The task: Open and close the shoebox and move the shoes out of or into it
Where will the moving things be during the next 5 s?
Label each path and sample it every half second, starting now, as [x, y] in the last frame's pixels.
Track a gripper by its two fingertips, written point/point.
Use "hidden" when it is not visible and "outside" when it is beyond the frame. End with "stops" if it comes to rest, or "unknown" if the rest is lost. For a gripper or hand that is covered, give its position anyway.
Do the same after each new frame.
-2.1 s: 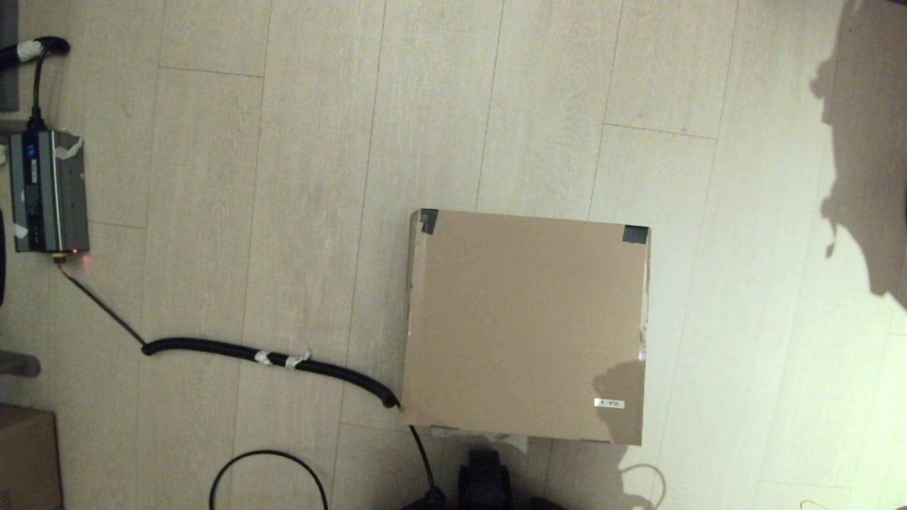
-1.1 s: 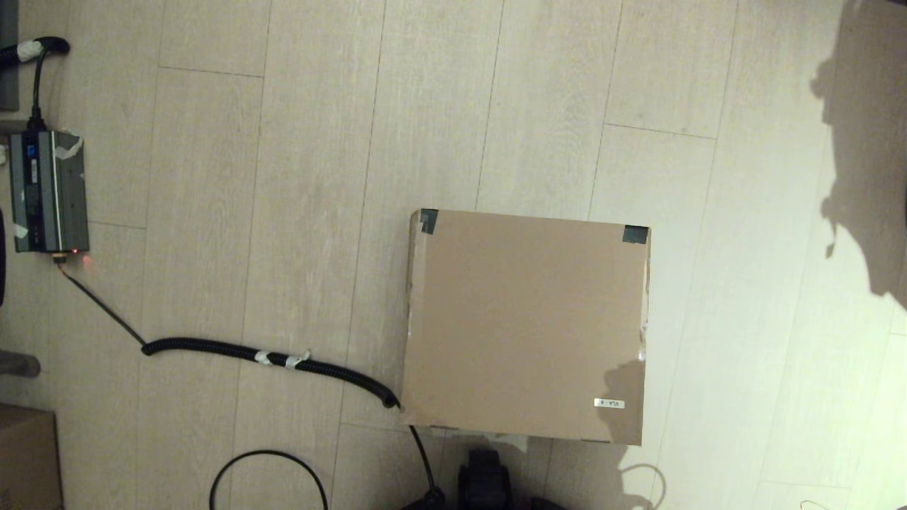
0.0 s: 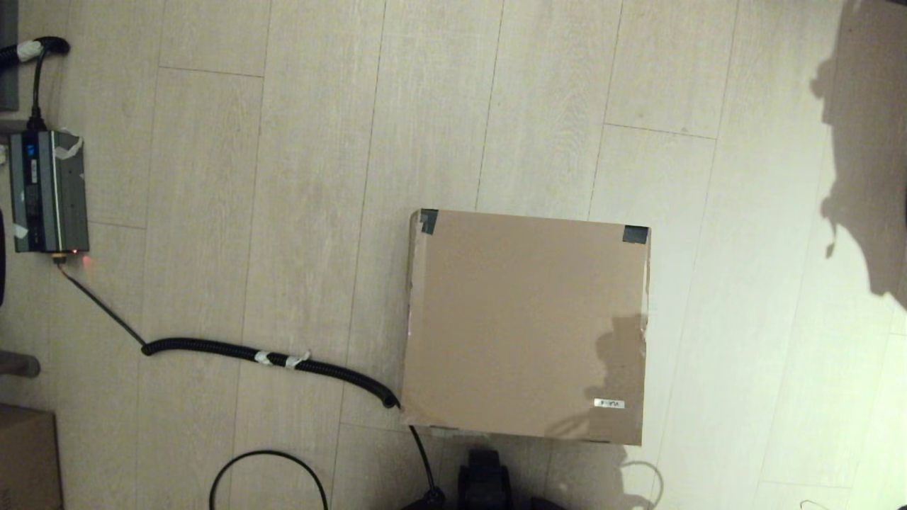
brown cardboard shoebox: [527, 326] [527, 326] [527, 326] [527, 326] [527, 326] [535, 328] [543, 331] [552, 328] [561, 300] [538, 258] [513, 220]
robot's left gripper: outside [232, 411]/[233, 411] [299, 364]/[300, 363] [319, 378]/[320, 377] [349, 385]/[350, 384] [354, 386]/[355, 385] [339, 370]/[340, 368] [313, 390]/[314, 389] [313, 426]/[314, 425] [360, 340]/[361, 339] [358, 349]/[359, 348]
robot's right gripper: [903, 509]/[906, 509] [752, 413]/[754, 413] [676, 341]/[677, 341] [655, 367]/[656, 367] [629, 358]/[629, 359] [632, 332]/[632, 333] [648, 319]/[648, 320] [668, 294]/[668, 295] [679, 246]/[679, 247] [669, 192]/[669, 194] [668, 234]/[668, 235]

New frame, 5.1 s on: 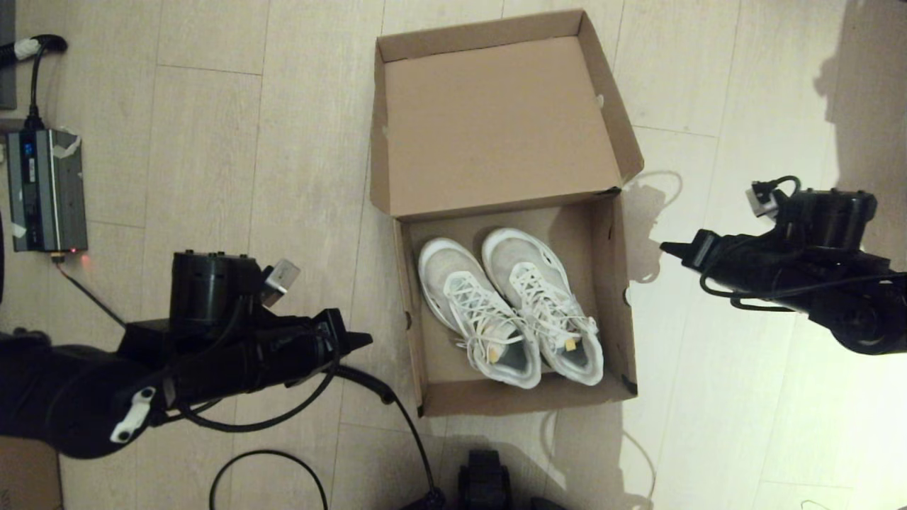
brown cardboard shoebox: [506, 210] [506, 210] [515, 212] [533, 218] [540, 222] [553, 219] [565, 221] stops
white sneaker (left foot): [478, 312] [478, 312] [477, 312] [478, 313] [483, 316] [510, 319] [518, 318] stops
white sneaker (right foot): [544, 303] [544, 303] [544, 308] [544, 320] [548, 324] [578, 315] [588, 315] stops
robot's left gripper: [357, 346]/[359, 345] [377, 307]/[379, 306] [399, 275]/[401, 275] [410, 274]/[412, 274] [396, 315]/[397, 314] [395, 338]/[397, 337] [404, 313]/[405, 313] [400, 303]/[401, 302] [293, 298]/[294, 297] [230, 286]/[231, 285] [236, 293]/[237, 292]
robot's right gripper: [662, 246]/[663, 247] [645, 277]/[647, 277] [631, 303]/[633, 303] [625, 359]/[626, 359] [644, 330]/[646, 330] [678, 298]/[680, 298] [683, 325]/[685, 325] [677, 319]/[679, 319] [640, 340]/[661, 336] [597, 395]/[640, 369] [561, 384]/[610, 357]

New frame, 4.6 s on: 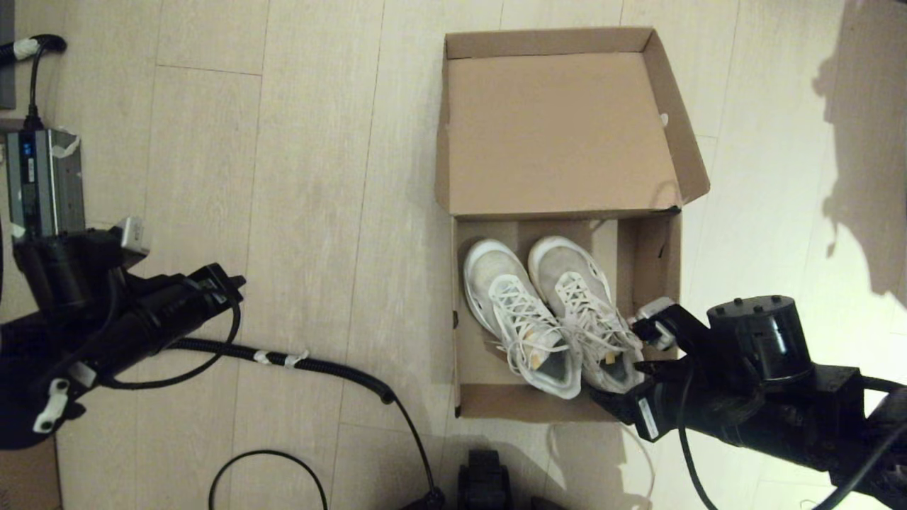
brown cardboard shoebox: [567, 221] [567, 221] [565, 221] [563, 219] [567, 211] [567, 194] [567, 184] stops
white sneaker (left foot): [519, 317] [519, 317] [516, 317] [517, 313] [538, 301] [577, 259] [697, 172] [819, 128] [853, 121] [793, 162] [738, 207]
white sneaker (right foot): [588, 316] [588, 316] [584, 315] [585, 313] [610, 304] [662, 274] [789, 207] hidden [900, 170] [870, 191] [809, 235]
robot's left gripper: [231, 289]/[233, 289] [233, 293]/[235, 292] [207, 292]/[209, 291] [173, 281]/[175, 280] [63, 240]/[65, 239] outside outside [6, 305]/[8, 303] [31, 332]/[33, 330] [41, 332]/[42, 330] [46, 338]/[48, 336]
robot's right gripper: [591, 397]/[635, 369] [558, 386]/[607, 359] [543, 368]/[595, 347] [555, 363]/[575, 354] [587, 365]/[597, 362] [632, 313]/[643, 311] [761, 254]/[772, 254] outside outside [859, 211]/[874, 213] [787, 253]/[804, 254]

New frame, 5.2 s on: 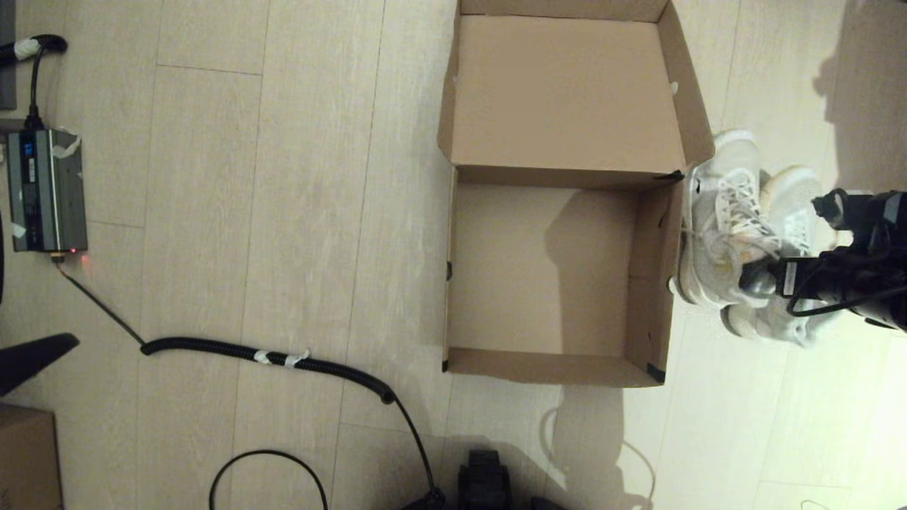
brown cardboard shoebox: [567, 184] [567, 184] [567, 184] [567, 184] [555, 187] [535, 192] stops
white sneaker (left foot): [724, 220] [726, 222] [726, 222] [726, 222] [726, 222] [726, 222] [726, 222] [726, 222] [726, 222] [723, 228] [719, 241]
robot's left gripper: [51, 347]/[53, 345] [39, 348]/[41, 346] [20, 373]/[21, 371] [28, 380]/[30, 378] [36, 378]/[38, 376] [34, 376]/[36, 374] [35, 377]/[37, 375] [44, 375]/[45, 373] [53, 397]/[54, 395] [46, 394]/[47, 392] [38, 391]/[40, 389]
robot's right gripper: [769, 268]/[806, 269] [780, 253]/[841, 255] [760, 220]/[763, 220] [718, 195]/[720, 195] [665, 198]/[667, 198] [644, 231]/[646, 231] [757, 229]/[779, 231] [779, 254]/[841, 270] [762, 270]/[835, 293] [751, 286]/[826, 309] [741, 309]/[817, 329]

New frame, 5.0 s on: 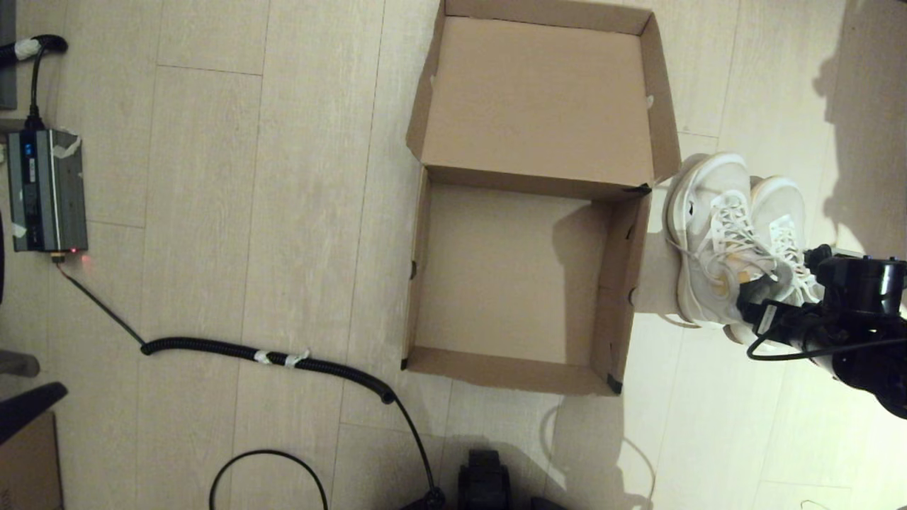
white sneaker (left foot): [719, 241] [718, 245] [717, 248] [752, 247] [787, 246] [816, 242] [775, 198] [680, 188] [584, 295] [539, 290] [502, 287]
white sneaker (right foot): [774, 264] [774, 264] [775, 264] [809, 267] [844, 270] [873, 271] [825, 231] [720, 219] [639, 312] [602, 299] [568, 290]
robot's left gripper: [38, 391]/[40, 389] [35, 390]/[36, 388] [26, 387]/[28, 386] [7, 374]/[8, 373] outside outside [81, 306]/[83, 305] [137, 279]/[139, 278] [155, 269]/[157, 268] [136, 261]/[138, 260] [130, 266]/[132, 265]
robot's right gripper: [741, 309]/[817, 329] [723, 301]/[794, 319] [724, 303]/[765, 314] [746, 308]/[768, 315] [777, 291]/[800, 299] [856, 300]/[883, 311] [797, 259]/[817, 269] [694, 251]/[713, 257] [612, 348]/[632, 346] [561, 343]/[580, 340] [533, 337]/[550, 333]

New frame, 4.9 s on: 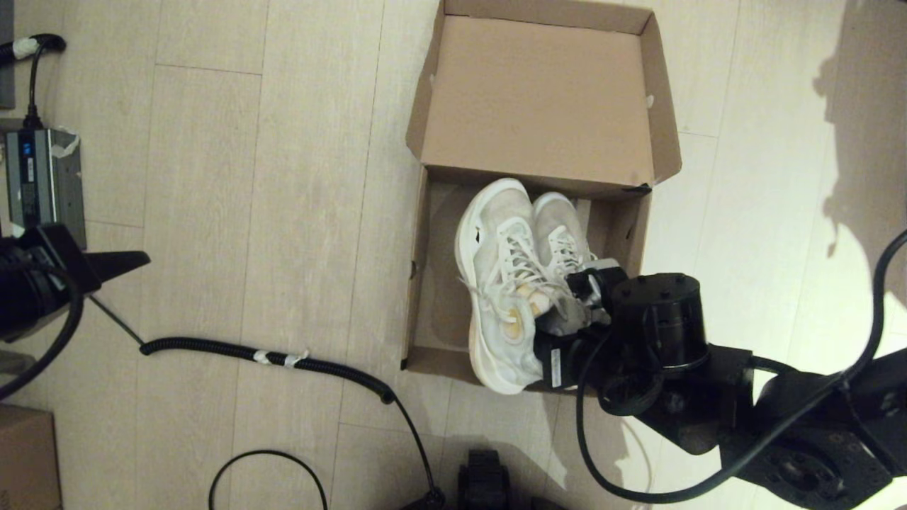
white sneaker (left foot): [503, 286] [496, 293] [497, 298] [497, 289] [497, 288] [497, 288] [497, 288] [497, 288] [497, 288] [497, 288] [485, 289]
white sneaker (right foot): [570, 289] [560, 294] [561, 294] [562, 291] [563, 290] [563, 290] [563, 290] [563, 290] [563, 290] [562, 291] [549, 292]
robot's left gripper: [130, 266]/[133, 264] [124, 268]/[126, 266] [115, 266]/[117, 264] [102, 266]/[104, 264] [95, 265]/[97, 263] [94, 275]/[96, 274] [108, 339]/[110, 337] [158, 300]/[159, 298] [228, 243]/[230, 242] [249, 253]/[250, 252] [260, 256]/[262, 255]
robot's right gripper: [535, 337]/[553, 333] [523, 344]/[540, 340] [530, 349]/[545, 345] [522, 345]/[562, 337] [530, 339]/[588, 328] [574, 310]/[633, 304] [697, 318]/[700, 318] [735, 282]/[738, 283] [668, 244]/[670, 244] [638, 240]/[640, 240] [631, 275]/[633, 275]

